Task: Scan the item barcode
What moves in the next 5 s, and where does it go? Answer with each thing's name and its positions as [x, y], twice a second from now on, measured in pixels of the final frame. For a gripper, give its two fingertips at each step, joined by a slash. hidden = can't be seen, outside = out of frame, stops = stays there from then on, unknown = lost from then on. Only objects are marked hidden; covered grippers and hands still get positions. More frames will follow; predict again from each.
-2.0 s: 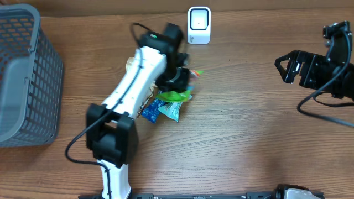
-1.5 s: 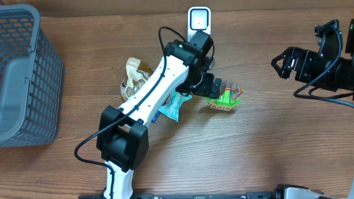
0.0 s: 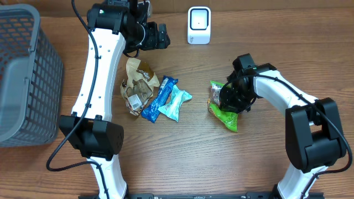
green Haribo candy bag: [223, 105] [225, 107] [222, 106] [219, 105] [221, 93] [225, 77] [228, 70] [220, 71] [224, 69] [219, 76] [211, 85]
robot's right gripper: [221, 109]/[225, 110] [226, 87]/[244, 92] [225, 107]/[244, 116] [222, 108]/[223, 109] [226, 86]/[226, 86] [233, 71]/[233, 71] [233, 70]/[233, 70] [223, 68]/[223, 68] [229, 68]/[229, 68] [213, 86]/[214, 84] [180, 106]/[196, 89]

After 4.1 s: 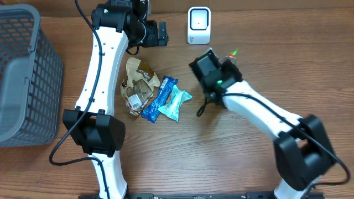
green Haribo candy bag: [226, 69] [218, 78] [210, 87] [202, 96] [202, 96] [203, 97] [205, 99] [200, 72] [190, 24] [190, 36] [189, 33]
robot's right gripper: [231, 70]/[231, 69] [198, 102]/[203, 91] [181, 94]/[202, 80] [196, 93]/[216, 88] [203, 94]/[208, 92] [198, 91]/[218, 82] [205, 97]/[208, 95] [202, 56]/[203, 55] [201, 9]/[202, 9] [198, 36]/[199, 36] [199, 31]/[199, 31]

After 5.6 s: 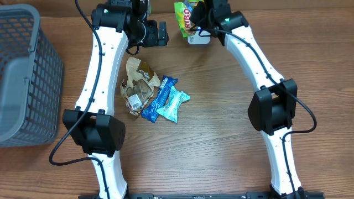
green Haribo candy bag: [188, 18] [185, 16] [186, 16] [187, 27] [244, 43] [257, 62] [255, 83] [254, 95] [255, 95] [288, 91] [301, 88]
robot's left gripper: [139, 42]/[165, 38] [139, 42]/[165, 38] [139, 42]/[165, 38] [139, 42]/[165, 38] [139, 42]/[165, 38] [139, 42]/[165, 38] [139, 42]/[165, 38] [134, 49]/[161, 45] [63, 21]/[97, 8] [66, 27]/[100, 14] [38, 31]/[76, 15]
robot's right gripper: [197, 15]/[198, 15] [191, 16]/[191, 17] [192, 17]/[193, 18] [190, 25]/[190, 25] [257, 35]/[258, 35] [293, 91]/[294, 91] [268, 90]/[288, 102] [243, 83]/[261, 93] [217, 86]/[236, 90] [268, 86]/[288, 94] [251, 54]/[272, 66]

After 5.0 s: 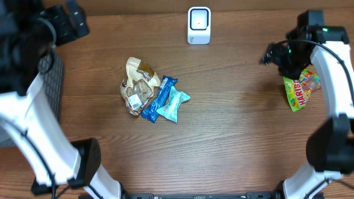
light teal snack packet: [173, 104] [173, 104] [173, 104] [170, 106] [170, 107] [194, 84] [222, 25] [222, 31] [227, 8] [212, 4] [206, 5]
robot's right gripper: [255, 58]/[275, 70] [188, 79]/[208, 88] [178, 93]/[198, 98] [175, 97]/[191, 94] [172, 103]/[176, 104] [205, 75]/[205, 75] [226, 39]/[227, 39] [238, 27]/[239, 27] [240, 1]/[241, 1] outside [204, 2]/[205, 1]

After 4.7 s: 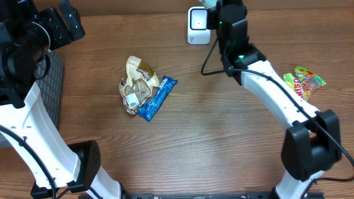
light teal snack packet: [210, 2] [202, 7] [201, 8] [205, 4] [205, 2] [209, 1] [199, 2] [179, 12] [180, 20] [256, 49] [307, 74]
robot's right gripper: outside [200, 9]/[200, 9] [208, 9]/[209, 8] [205, 7]/[205, 7] [206, 3]/[206, 2] outside [199, 4]/[200, 4] [186, 15]/[186, 15] [171, 36]/[172, 36] [310, 50]/[311, 50] [319, 74]/[327, 87]

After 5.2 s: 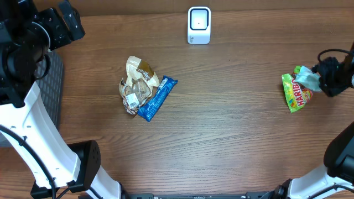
dark blue wrapped snack bar: [157, 98] [157, 98] [157, 98] [159, 99] [173, 99] [194, 94] [211, 85] [210, 56] [208, 27] [216, 15] [217, 11]
robot's right gripper: [312, 71]/[322, 86] [220, 48]/[236, 55] [168, 82]/[184, 87] [147, 111]/[158, 112] [176, 114]/[181, 115] [222, 106]/[234, 104] [215, 102]/[228, 98] [227, 92]/[228, 91] [220, 43]/[221, 42] [225, 23]/[226, 23] [222, 18]/[223, 18]

